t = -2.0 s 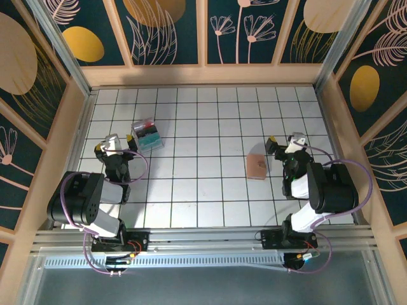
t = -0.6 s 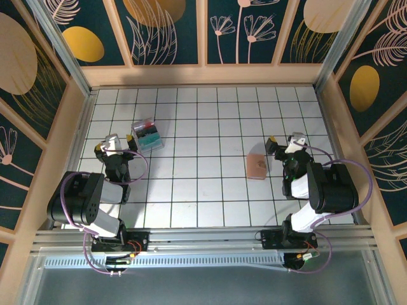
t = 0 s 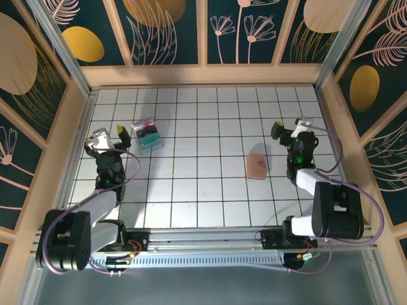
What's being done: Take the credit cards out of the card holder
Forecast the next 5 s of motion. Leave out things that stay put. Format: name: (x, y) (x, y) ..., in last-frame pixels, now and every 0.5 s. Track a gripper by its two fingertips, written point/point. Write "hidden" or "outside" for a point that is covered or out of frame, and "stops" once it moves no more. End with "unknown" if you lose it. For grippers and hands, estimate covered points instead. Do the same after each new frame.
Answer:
pink card holder: (256, 166) (256, 166) (256, 166) (256, 166) (254, 166) (243, 165) (235, 163) (229, 160) (223, 158) (220, 154) (217, 151)
robot's left gripper: (93, 136)/(117, 127) (116, 138)/(137, 130) (145, 142)/(164, 135) (147, 142)/(166, 133) (151, 142)/(169, 133) (159, 142)/(174, 134) (189, 156)/(202, 150) (198, 158)/(210, 153) (200, 158)/(213, 152) (205, 156)/(216, 150) (209, 151)/(213, 149)
robot's right gripper: (279, 123)/(300, 128) (276, 134)/(295, 143) (259, 151)/(274, 158) (255, 160)/(269, 167) (252, 164)/(264, 169) (245, 165)/(250, 167) (238, 164)/(242, 165) (235, 163)/(235, 163) (231, 158)/(231, 158) (226, 153)/(226, 153) (222, 153)/(222, 153)

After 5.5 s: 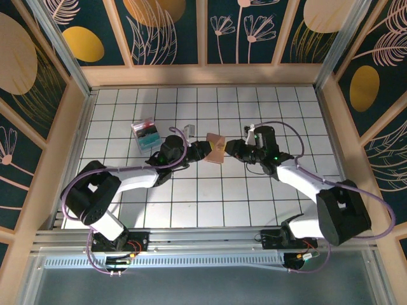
robot's right gripper: (224, 148)/(228, 150) (222, 145)/(228, 148) (218, 146)/(224, 148) (216, 146)/(221, 148) (216, 146)/(220, 148) (219, 146)/(220, 147) (220, 145)/(220, 145) (230, 149)/(230, 149) (230, 144)/(237, 147) (227, 148)/(235, 151) (222, 146)/(229, 148)

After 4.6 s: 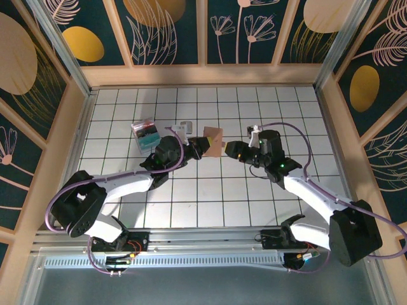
pink card holder: (212, 142) (218, 144) (221, 143) (222, 142) (224, 141) (225, 139) (226, 138) (226, 139) (226, 138) stops
robot's left gripper: (208, 139)/(210, 139) (213, 140)/(214, 140) (217, 138)/(218, 138) (213, 141)/(219, 142) (215, 146)/(217, 146) (217, 143)/(217, 143) (217, 142)/(217, 143) (217, 143)/(217, 143) (217, 143)/(217, 143) (217, 142)/(217, 142) (217, 139)/(217, 140)
robot's right gripper: (225, 147)/(233, 150) (222, 146)/(228, 148) (224, 147)/(225, 147) (227, 147)/(228, 147) (227, 147)/(228, 147) (234, 141)/(235, 140) (238, 138)/(239, 137) (239, 140)/(239, 139) (239, 140)/(238, 139) (235, 139)/(235, 138) (235, 136)/(235, 136)

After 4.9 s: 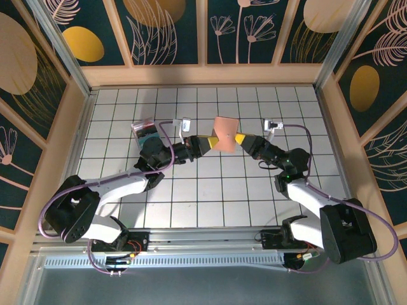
pink card holder: (225, 135) (219, 141) (220, 138) stops
robot's left gripper: (217, 140)/(217, 140) (221, 139)/(224, 142) (220, 140)/(227, 144) (221, 142)/(230, 145) (222, 143)/(230, 145) (223, 143)/(229, 144) (222, 144)/(227, 144) (222, 143)/(227, 144) (221, 143)/(229, 145) stops

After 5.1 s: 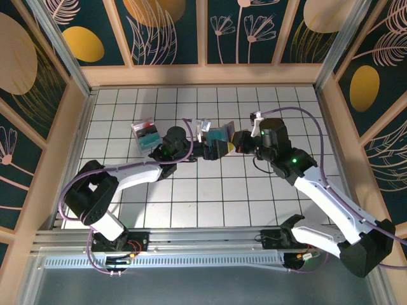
pink card holder: (222, 139) (223, 139) (222, 138) (221, 137) (223, 137) (225, 139) (227, 140) (226, 143) (224, 148) (218, 154) (211, 166)
robot's left gripper: (224, 143)/(232, 145) (225, 144)/(232, 145) (224, 143)/(233, 145) (225, 141)/(233, 144) (225, 142)/(230, 144) (226, 143)/(228, 144) (226, 144)/(228, 145) (217, 144)/(226, 147) (194, 144)/(210, 144) (182, 151)/(198, 148) (179, 152)/(196, 148)
robot's right gripper: (233, 136)/(233, 136) (234, 136)/(234, 136) (233, 135)/(233, 135) (231, 134)/(231, 134) (237, 134)/(237, 134) (238, 135)/(249, 138) (236, 139)/(241, 140) (237, 143)/(237, 143) (234, 147)/(235, 147) (227, 152)/(228, 152) (218, 163)/(219, 164)

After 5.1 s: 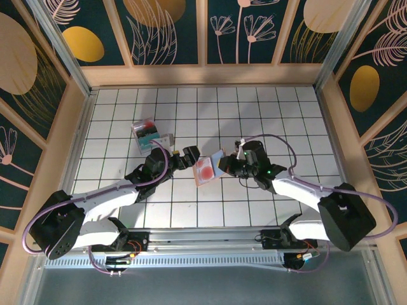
pink card holder: (210, 168) (211, 171) (213, 172) (216, 173) stops
robot's left gripper: (179, 152)/(196, 148) (180, 152)/(197, 148) (182, 157)/(198, 154) (196, 168)/(209, 167) (196, 172)/(208, 172) (200, 167)/(211, 167) (200, 168)/(211, 168) (200, 169)/(209, 169) (200, 174)/(207, 174) stops
robot's right gripper: (218, 164)/(219, 165) (218, 167)/(219, 167) (221, 169)/(223, 170) (222, 167)/(229, 170) (232, 165)/(239, 168) (243, 169)/(249, 172) (253, 154)/(260, 157) (227, 162)/(233, 164) (218, 169)/(222, 170) (220, 173)/(223, 174) (220, 175)/(223, 176)

